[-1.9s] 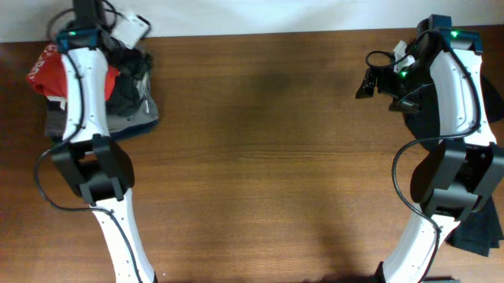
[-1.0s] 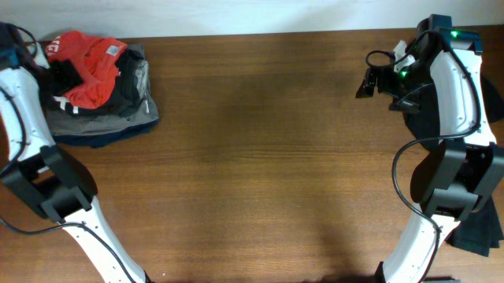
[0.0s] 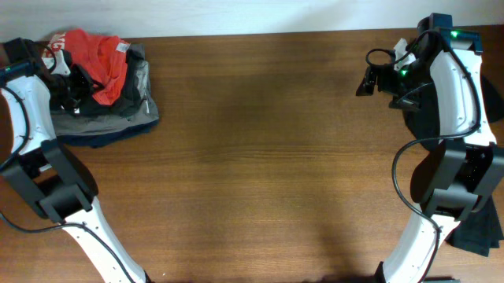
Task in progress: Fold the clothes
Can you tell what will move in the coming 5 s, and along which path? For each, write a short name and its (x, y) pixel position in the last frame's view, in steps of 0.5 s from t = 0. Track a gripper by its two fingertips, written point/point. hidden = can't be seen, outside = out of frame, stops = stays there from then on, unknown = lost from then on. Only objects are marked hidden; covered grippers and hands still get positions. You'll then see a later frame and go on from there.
robot's left gripper: (102, 87)/(104, 85) (100, 105)/(124, 85) (64, 53)/(100, 45) (42, 51)/(83, 50) (63, 78)/(99, 74) (63, 82)/(99, 77) (50, 63)/(91, 56) (93, 42)/(131, 39) stops
robot's right gripper: (356, 93)/(388, 105) (356, 93)/(388, 105) (356, 94)/(388, 105) (356, 94)/(388, 105) (356, 93)/(388, 105) (364, 83)/(396, 95) (412, 40)/(456, 47) (408, 42)/(468, 38) (408, 42)/(467, 38) (419, 32)/(483, 26) (431, 70)/outside

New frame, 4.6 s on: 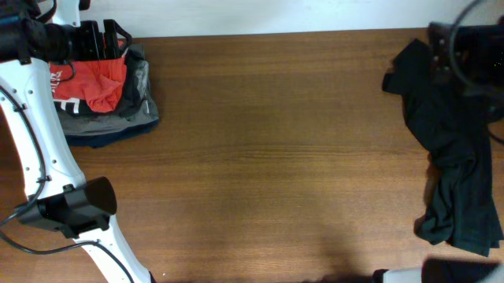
robot's left gripper: (93, 42)/(131, 38) (94, 42)/(131, 38) (94, 42)/(132, 39) (94, 42)/(132, 39) (94, 42)/(132, 39) (94, 42)/(132, 39) (91, 19)/(132, 20) (125, 49)/(172, 61) (141, 141)/(184, 151) (141, 170)/(183, 177) (137, 176)/(180, 183)
robot's right gripper: (431, 25)/(502, 16) (412, 91)/(479, 81) (372, 154)/(423, 147) (359, 170)/(403, 164) (356, 173)/(398, 168) stops

